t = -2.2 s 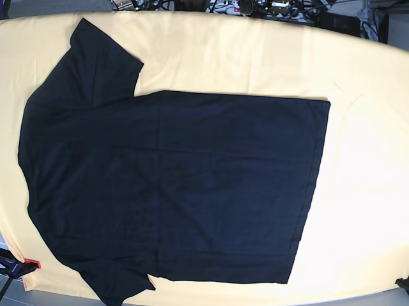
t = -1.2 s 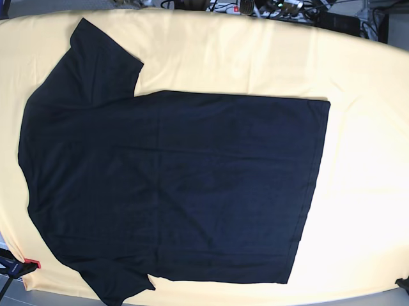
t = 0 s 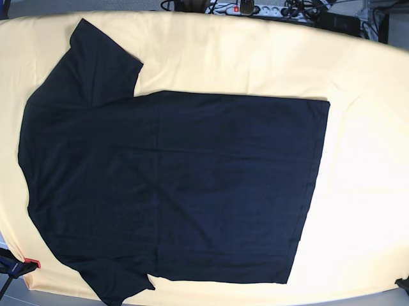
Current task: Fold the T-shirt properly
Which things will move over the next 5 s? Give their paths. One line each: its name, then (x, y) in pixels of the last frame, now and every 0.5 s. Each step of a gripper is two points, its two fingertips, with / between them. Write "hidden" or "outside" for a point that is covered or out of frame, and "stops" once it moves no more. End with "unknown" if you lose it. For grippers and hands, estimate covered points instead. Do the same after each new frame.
robot's left gripper: outside (331, 33)/(331, 33) (341, 82)/(341, 82) (330, 109)/(326, 85) (316, 119)/(313, 96) (302, 129)/(298, 106) (305, 123)/(304, 121) (296, 135)/(295, 133) stops
robot's right gripper: outside outside/(76, 1) (72, 51)/(71, 52) (80, 75)/(79, 76) (80, 75)/(79, 76) (80, 75)/(79, 76) (80, 75)/(79, 76) (94, 67)/(79, 77) (75, 84)/(61, 92) (48, 93)/(34, 101) (48, 100)/(35, 107)

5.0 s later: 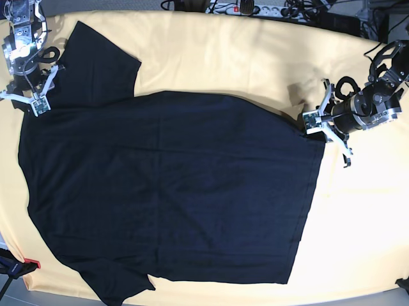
dark navy T-shirt: (158, 176) (158, 176) (160, 173) (157, 152) (156, 136) (155, 128) (148, 141) (146, 155) stops
robot's left gripper: (297, 134)/(297, 133) (297, 134)/(297, 133) (303, 107)/(303, 106) (306, 93)/(306, 92) (318, 57)/(319, 56) (319, 61)/(320, 59) (289, 119)/(289, 117) (293, 159)/(292, 158) (291, 159)/(290, 157) (297, 173)/(283, 142) (296, 171)/(283, 140)
robot's right gripper: (48, 100)/(35, 107) (49, 102)/(48, 102) (43, 97)/(41, 98) (19, 71)/(17, 72) (19, 38)/(18, 39) (16, 55)/(15, 56) (21, 95)/(20, 95) (20, 112)/(19, 112) (28, 126)/(27, 127) (61, 109)/(40, 124) (91, 51)/(73, 72)

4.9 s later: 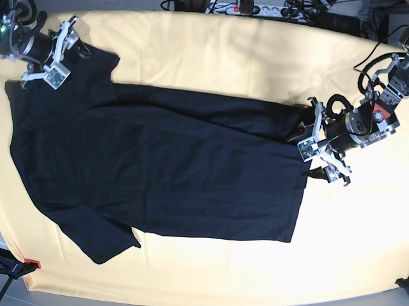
dark navy T-shirt: (146, 157) (146, 159) (147, 160) (148, 162) (149, 163) (149, 163) (148, 165) (146, 175) stops
robot's left gripper: (296, 171)/(283, 140) (296, 171)/(283, 140) (296, 171)/(283, 140) (296, 171)/(283, 140) (296, 171)/(283, 140) (296, 171)/(283, 140) (296, 171)/(283, 140) (303, 180)/(288, 150) (302, 173)/(290, 144) (281, 130)/(278, 98) (283, 122)/(282, 91)
robot's right gripper: (91, 58)/(73, 79) (100, 45)/(81, 64) (78, 62)/(68, 69) (70, 82)/(67, 85) (79, 123)/(76, 125) (78, 153)/(75, 155) (74, 171)/(72, 172) (31, 197)/(4, 198) (54, 185)/(29, 196) (99, 124)/(80, 141) (109, 94)/(91, 110)

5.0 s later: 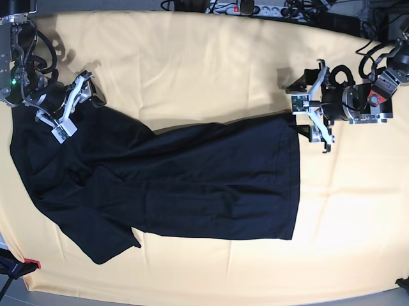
robot's left gripper: (283, 122)/(282, 91) (285, 124)/(283, 94) (269, 125)/(266, 96) (260, 123)/(259, 95) (284, 133)/(284, 105) (299, 149)/(297, 137) (294, 140)/(293, 116) (287, 110)/(291, 84) (277, 129)/(276, 104) (281, 138)/(281, 119) (282, 134)/(282, 132)
robot's right gripper: (110, 94)/(91, 110) (113, 95)/(94, 110) (113, 96)/(94, 111) (113, 96)/(94, 111) (113, 95)/(94, 110) (113, 95)/(94, 110) (113, 96)/(94, 110) (113, 96)/(94, 110) (113, 96)/(94, 111) (113, 96)/(94, 111) (104, 98)/(85, 119)

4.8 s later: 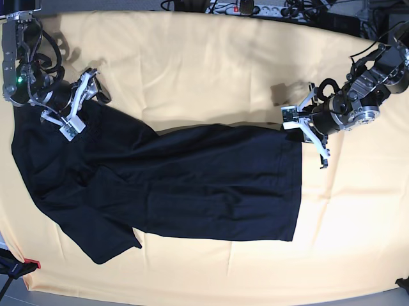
dark navy T-shirt: (145, 176) (145, 175) (145, 175) (146, 175) (147, 175) (149, 172) (148, 162) (152, 148) (153, 131) (154, 115) (155, 111)
robot's left gripper: (281, 134)/(281, 132) (286, 134)/(286, 132) (288, 133)/(288, 131) (293, 133)/(293, 131) (297, 133)/(297, 131) (298, 133)/(298, 131) (310, 122)/(310, 120) (317, 94)/(317, 92) (315, 54)/(315, 53) (321, 53)/(321, 51) (321, 49)/(321, 47)
robot's right gripper: (112, 95)/(93, 112) (71, 102)/(54, 125) (45, 82)/(29, 104) (37, 89)/(21, 107) (25, 93)/(10, 108) (13, 104)/(11, 106) (9, 101)/(7, 103) (13, 72)/(12, 74) (7, 59)/(6, 61) (14, 37)/(13, 39) (11, 41)/(9, 43)

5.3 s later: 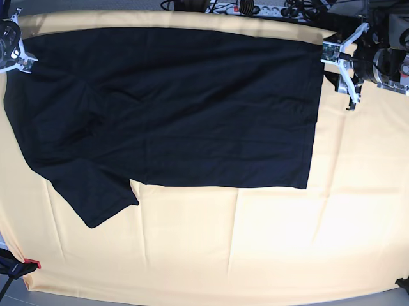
dark navy T-shirt: (155, 110) (155, 110) (155, 110) (155, 110) (155, 110) (155, 110) (155, 110) (156, 112) (159, 117) (163, 121) (163, 120)
robot's left gripper: (318, 61)/(323, 35) (320, 63)/(326, 35) (320, 63)/(326, 35) (319, 67)/(325, 39) (362, 186)/(349, 162) (336, 196)/(321, 193) (309, 181)/(294, 178) (278, 171)/(267, 165) (284, 185)/(283, 185) (289, 186)/(289, 186) (289, 185)/(288, 185)
robot's right gripper: (14, 34)/(8, 44) (16, 33)/(9, 45) (25, 56)/(18, 70) (16, 107)/(6, 121) outside outside outside outside (10, 160)/outside (30, 189)/(14, 190) (43, 183)/(31, 180)

